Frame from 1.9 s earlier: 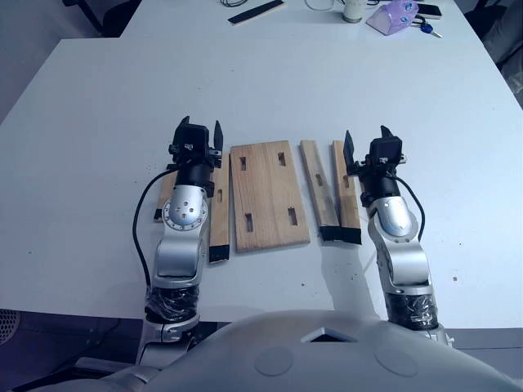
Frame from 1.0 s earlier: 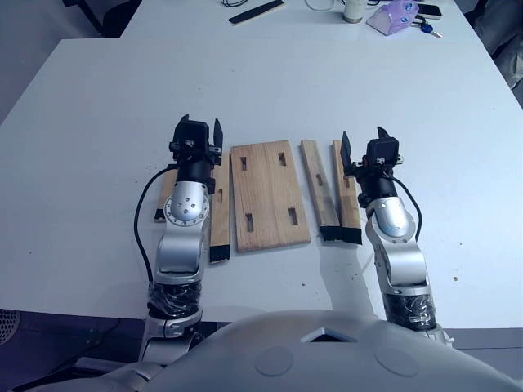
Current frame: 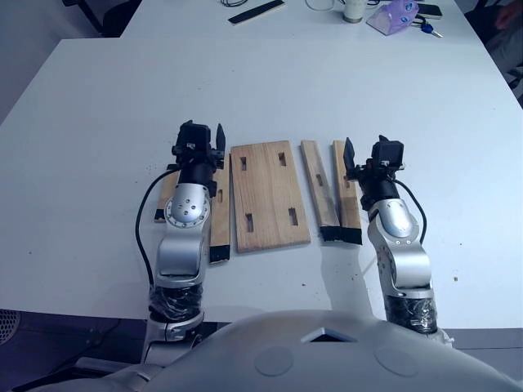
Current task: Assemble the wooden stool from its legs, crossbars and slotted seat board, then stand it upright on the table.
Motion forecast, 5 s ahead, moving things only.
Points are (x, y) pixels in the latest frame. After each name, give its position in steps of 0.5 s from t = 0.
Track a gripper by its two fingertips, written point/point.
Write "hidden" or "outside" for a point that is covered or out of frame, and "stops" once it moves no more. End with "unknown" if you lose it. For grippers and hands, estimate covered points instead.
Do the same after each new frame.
short wooden crossbar with two black ends: (168, 193) hidden (168, 193) (167, 192) (180, 157) (254, 38) (300, 76) (330, 109) (333, 137) (337, 164) (350, 166)
left gripper: (192, 120)/(220, 123) (170, 133)/(201, 136) (150, 169)/(175, 180) (153, 198)/(177, 205) (166, 168)/(181, 174) (228, 60)/(247, 75) (266, 104)/(279, 122) (291, 139)/(299, 160) (294, 160)/(301, 183) (297, 182)/(302, 206) (287, 178)/(295, 205)
right gripper: (347, 137)/(380, 135) (354, 148)/(387, 149) (373, 167)/(407, 171) (372, 163)/(406, 167) (377, 150)/(411, 153) (398, 107)/(427, 104) (366, 163)/(367, 128) (343, 196)/(330, 146) (334, 193)/(324, 155) (324, 190)/(318, 163) (335, 175)/(336, 157)

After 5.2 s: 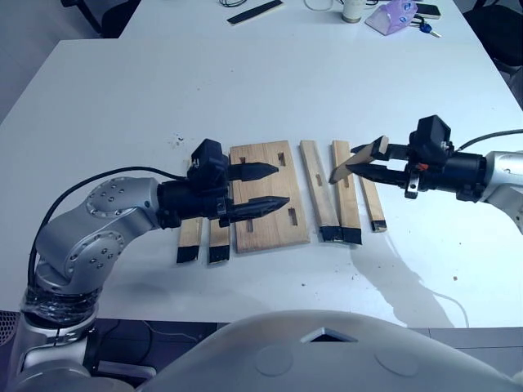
short wooden crossbar with two black ends: (358, 160) (367, 167) (363, 160) (357, 184) (347, 171) (347, 169) (355, 165) stops
wooden leg with black tip: (346, 192) (345, 191) (345, 193) (342, 201) (336, 196) (337, 195) (340, 191) (342, 188) stops
left gripper: (279, 170)/(290, 199) (284, 187)/(293, 218) (284, 188)/(294, 218) (288, 191)/(297, 222) (291, 196)/(301, 228) (290, 198)/(299, 230) (289, 193)/(299, 223) (289, 187)/(301, 217) (290, 184)/(301, 213) (288, 183)/(300, 210) (285, 182)/(297, 207)
right gripper: (345, 167)/(350, 150) (356, 173)/(361, 158) (352, 168)/(355, 151) (347, 191)/(350, 177) (336, 179)/(339, 165) (338, 180)/(342, 166) (351, 151)/(362, 134) (351, 94)/(366, 73) (326, 67)/(346, 42) (311, 97)/(330, 68) (303, 166)/(319, 133)

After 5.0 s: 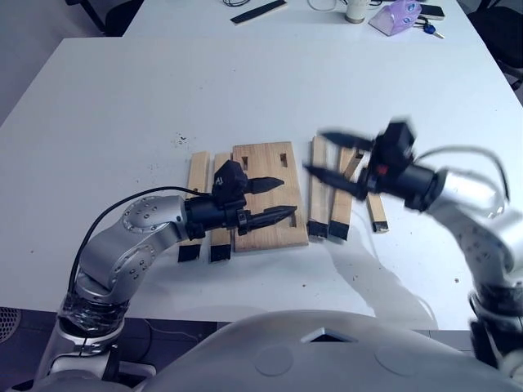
short wooden crossbar with two black ends: (354, 165) (350, 161) (345, 158) (345, 153) (366, 126) (386, 92) (397, 67) (394, 74) (362, 88) (312, 108) (284, 147)
wooden leg with black tip: (344, 188) (341, 185) (338, 183) (339, 179) (348, 152) (328, 126) (287, 113) (281, 121) (262, 127) (230, 134) (213, 160)
left gripper: (285, 182)/(297, 207) (275, 186)/(289, 209) (268, 189)/(282, 210) (267, 182)/(283, 202) (259, 157)/(277, 174) (259, 118)/(283, 133) (270, 96)/(299, 112) (275, 118)/(301, 140) (257, 122)/(283, 145) (226, 131)/(249, 156) (210, 152)/(228, 179)
right gripper: (303, 166)/(319, 133) (328, 184)/(347, 157) (345, 200)/(368, 178) (334, 197)/(362, 185) (343, 175)/(368, 172) (343, 170)/(365, 159) (340, 187)/(357, 156) (342, 198)/(355, 165) (350, 194)/(361, 167) (370, 180)/(381, 163) (369, 185)/(382, 169)

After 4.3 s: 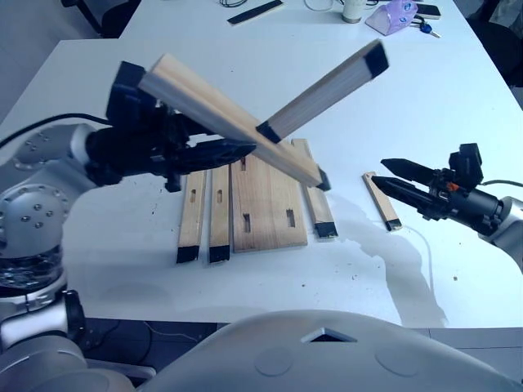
short wooden crossbar with two black ends: (323, 92) (295, 131) (268, 171) (258, 191) (260, 199) (274, 189) stops
slotted wooden seat board: (266, 197) (266, 197) (266, 197) (266, 194) (264, 190) (274, 185) (278, 181) stops
wooden leg with black tip: (236, 124) (220, 150) (203, 175) (199, 188) (203, 193) (219, 183) (221, 186) stops
left gripper: (233, 122)/(257, 146) (216, 144)/(236, 170) (200, 165)/(216, 193) (198, 176)/(211, 205) (207, 182)/(216, 210) (219, 172)/(230, 200) (219, 177)/(226, 203) (192, 196)/(207, 216) (166, 214)/(188, 229) (169, 215)/(188, 230) (173, 211)/(190, 225)
right gripper: (371, 178)/(381, 161) (370, 183)/(381, 167) (368, 188)/(382, 172) (367, 190)/(381, 175) (366, 191)/(380, 175) (355, 196)/(369, 180) (353, 198)/(366, 183) (356, 205)/(371, 192) (359, 212)/(377, 200) (356, 212)/(374, 201) (354, 211)/(371, 199)

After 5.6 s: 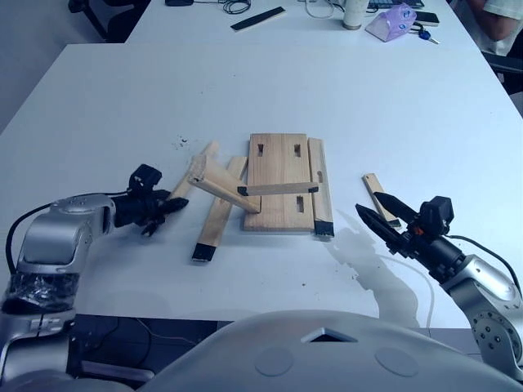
short wooden crossbar with two black ends: (277, 190) (275, 190) (277, 190) (277, 190) (277, 190) (277, 190) (277, 190) (277, 190) (277, 190) (278, 193) (281, 200)
wooden leg with black tip: (185, 185) (189, 16) (294, 24) (327, 42) (341, 50) (355, 48) (400, 76) (382, 149) (351, 181) (348, 189) (350, 193)
left gripper: (174, 194)/(189, 202) (195, 0)/(216, 0) (285, 10)/(309, 69) (289, 51)/(304, 103) (292, 63)/(306, 113) (287, 63)/(301, 109) (224, 41)/(250, 80) (198, 102)/(218, 136) (207, 155)/(214, 191) (216, 174)/(221, 208) (228, 189)/(233, 222)
right gripper: (355, 204)/(373, 192) (427, 109)/(442, 93) (372, 51)/(387, 0) (328, 53)/(351, 15) (317, 57)/(332, 16) (324, 50)/(338, 11) (365, 88)/(379, 54) (351, 166)/(359, 138) (326, 195)/(332, 169) (323, 204)/(328, 177) (326, 209)/(330, 182)

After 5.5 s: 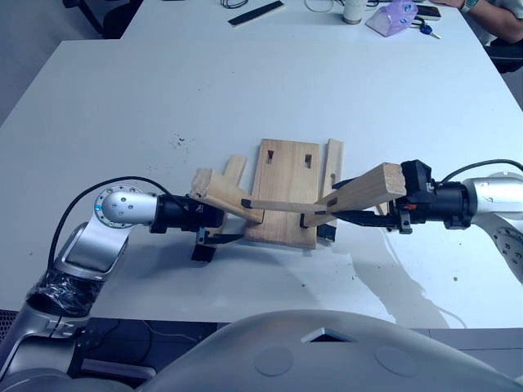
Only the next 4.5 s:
short wooden crossbar with two black ends: (284, 207) (286, 203) (286, 205) (283, 195) (280, 188) (280, 186) (281, 186) (283, 185) (282, 179) (281, 171)
wooden leg with black tip: (353, 197) (354, 198) (345, 202) (337, 185) (332, 179) (332, 178) (332, 178) (333, 177) (331, 172) (326, 167)
slotted wooden seat board: (285, 194) (285, 194) (282, 196) (279, 190) (279, 186) (280, 185) (281, 185) (282, 185) (282, 181) (282, 176)
wooden leg with black tip: (226, 198) (230, 190) (231, 195) (230, 189) (228, 180) (230, 177) (231, 176) (233, 174) (235, 169) (234, 157)
left gripper: (240, 204)/(244, 236) (244, 200)/(251, 227) (245, 201)/(254, 226) (244, 198)/(252, 222) (243, 195)/(250, 219) (248, 181)/(256, 213) (255, 165)/(263, 206) (262, 149)/(271, 199) (257, 136)/(272, 187) (248, 122)/(267, 172)
right gripper: (330, 214)/(332, 187) (330, 215)/(331, 188) (323, 220)/(322, 192) (317, 203)/(316, 179) (312, 197)/(312, 173) (312, 196)/(312, 172) (313, 196)/(313, 172) (314, 195)/(314, 172) (312, 189)/(313, 166) (307, 183)/(311, 161)

